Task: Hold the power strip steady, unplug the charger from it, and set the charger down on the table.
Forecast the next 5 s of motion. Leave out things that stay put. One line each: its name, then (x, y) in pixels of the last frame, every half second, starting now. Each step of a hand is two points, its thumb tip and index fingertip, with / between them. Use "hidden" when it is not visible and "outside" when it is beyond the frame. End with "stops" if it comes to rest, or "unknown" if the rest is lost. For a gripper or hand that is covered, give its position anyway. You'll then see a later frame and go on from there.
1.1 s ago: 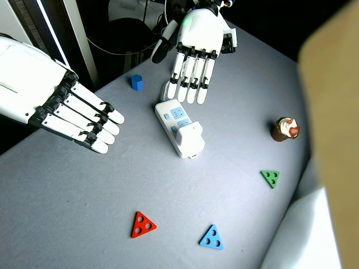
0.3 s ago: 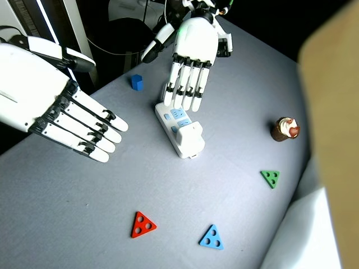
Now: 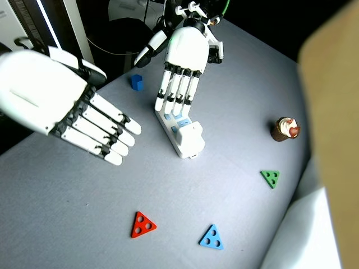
left robot hand: (103, 79)/(139, 131) (121, 110)/(157, 158) (136, 128)/(177, 162) (154, 131)/(192, 155) (165, 130)/(202, 152) (172, 129)/(210, 150) (176, 129)/(214, 149) (177, 130)/(210, 146) (179, 132)/(201, 140) (181, 129)/(198, 133) (182, 121)/(202, 123)
right robot hand: (137, 65)/(158, 109) (136, 68)/(156, 110) (134, 71)/(153, 113) stops

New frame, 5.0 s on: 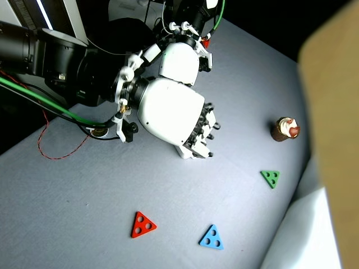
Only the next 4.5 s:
white charger: hidden hidden (171, 123) (159, 145) (157, 142) (155, 139) stops
left robot hand: (182, 121)/(202, 123) (174, 117)/(194, 121) (163, 127)/(181, 126) (148, 151)/(169, 146) (141, 143)/(180, 136) (133, 136)/(191, 126) (129, 117)/(186, 105) (126, 90)/(170, 77) (103, 94)/(141, 89) (90, 96)/(123, 96)
right robot hand: (132, 73)/(153, 115) (132, 72)/(153, 115) (132, 73)/(152, 116) (131, 73)/(152, 117) (132, 73)/(152, 116) (132, 73)/(153, 116) (135, 70)/(155, 116) (140, 66)/(158, 116) (143, 63)/(168, 111) (145, 62)/(175, 108)

